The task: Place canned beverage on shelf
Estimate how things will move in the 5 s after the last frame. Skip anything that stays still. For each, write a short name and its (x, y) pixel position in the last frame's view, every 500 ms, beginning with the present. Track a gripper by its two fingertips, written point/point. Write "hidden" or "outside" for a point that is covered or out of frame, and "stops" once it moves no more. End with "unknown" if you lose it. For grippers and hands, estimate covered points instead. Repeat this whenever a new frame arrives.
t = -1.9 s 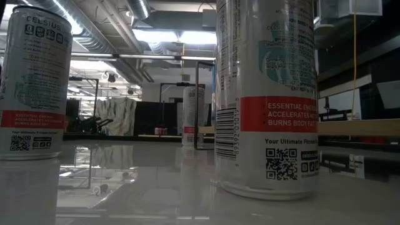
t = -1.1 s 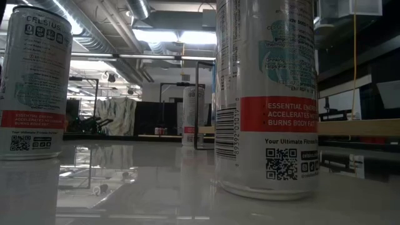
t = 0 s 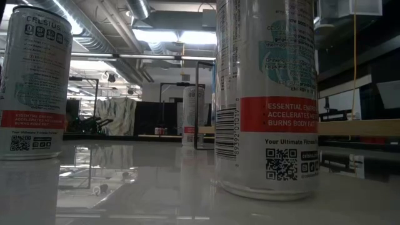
white Celsius can: hidden (335, 0) (339, 26) (339, 47) (339, 61) (340, 70) (341, 77) stops
robot's left gripper: outside outside outside outside outside (303, 1)/outside (311, 16)/outside (311, 20)/outside stops
robot's right gripper: outside outside (344, 3)/(322, 28) (338, 46)/(319, 63) (339, 56)/(318, 67) (341, 75)/(320, 84) (341, 81)/(321, 88) (340, 78)/(320, 86) (339, 80)/(319, 88) (344, 79)/(316, 89) (346, 79)/(317, 89)

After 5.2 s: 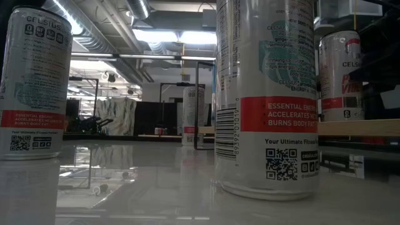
robot's left gripper: (314, 17)/outside (317, 14)/outside (319, 11)/outside (319, 11)/outside (319, 11)/outside (319, 11)/outside (319, 11)/outside (319, 11)/outside (319, 11)/outside outside outside
robot's right gripper: (349, 78)/(318, 89) (362, 85)/(328, 93) (356, 87)/(326, 93) (358, 82)/(327, 91) (355, 84)/(327, 93) (360, 80)/(332, 94) (372, 82)/(343, 102) (375, 86)/(346, 106) (376, 88)/(346, 109) (378, 70)/(348, 95) (376, 21)/(344, 55)

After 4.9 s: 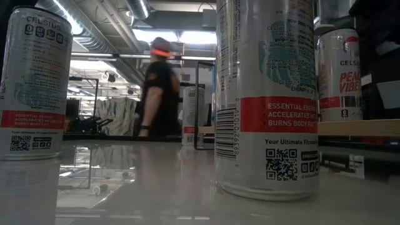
robot's left gripper: outside (265, 10)/outside (258, 26)/(267, 8) (243, 19)/(250, 8) (225, 48)/(232, 40) (227, 77)/(233, 71) (232, 81)/(240, 77) (232, 89)/(240, 86) (234, 94)/(243, 91) stops
robot's right gripper: (376, 30)/(344, 63) (372, 1)/(340, 37) outside/(328, 19) outside/(303, 11) outside/(302, 12) outside/(303, 14) outside/(301, 17) outside/(297, 21) stops

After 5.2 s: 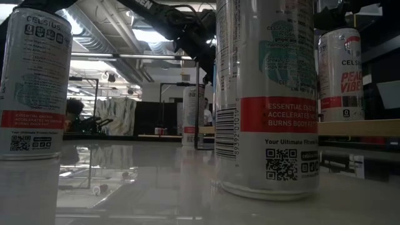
white Celsius can: (226, 91) hidden hidden hidden (216, 10) (181, 24) (163, 60) (146, 83) (145, 98) (148, 98) (154, 102)
robot's left gripper: (238, 91)/(246, 89) (242, 68)/(250, 65) (242, 32)/(250, 25) outside outside (186, 1)/outside (169, 35)/(181, 34) (149, 56)/(162, 54) (140, 69)/(156, 68) (142, 73)/(159, 73) (151, 74)/(166, 73)

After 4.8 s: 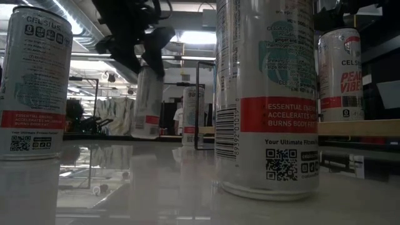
white Celsius can: (148, 102) (162, 102) (166, 89) (180, 91) stops
robot's left gripper: (145, 74)/(161, 74) (164, 68)/(175, 63) (178, 53)/(180, 40) (189, 52)/(187, 36) (188, 52)/(187, 37) (188, 54)/(186, 33) (189, 50)/(189, 24) outside outside (182, 18)/outside (179, 39)/(210, 3)

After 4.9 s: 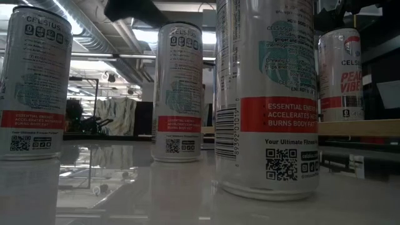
white Celsius can: (178, 92) (178, 92) (179, 91) (179, 91) (188, 91) (201, 89) (192, 79) (178, 84) (189, 87) stops
robot's left gripper: (177, 31)/outside (181, 54)/(213, 21) (180, 54)/(206, 25) (180, 53)/(199, 33) (191, 54)/(202, 35) (214, 49)/(211, 25) (216, 29)/outside (201, 40)/(168, 16) (211, 44)/(179, 21) (212, 44)/(178, 20) (215, 45)/(171, 22)

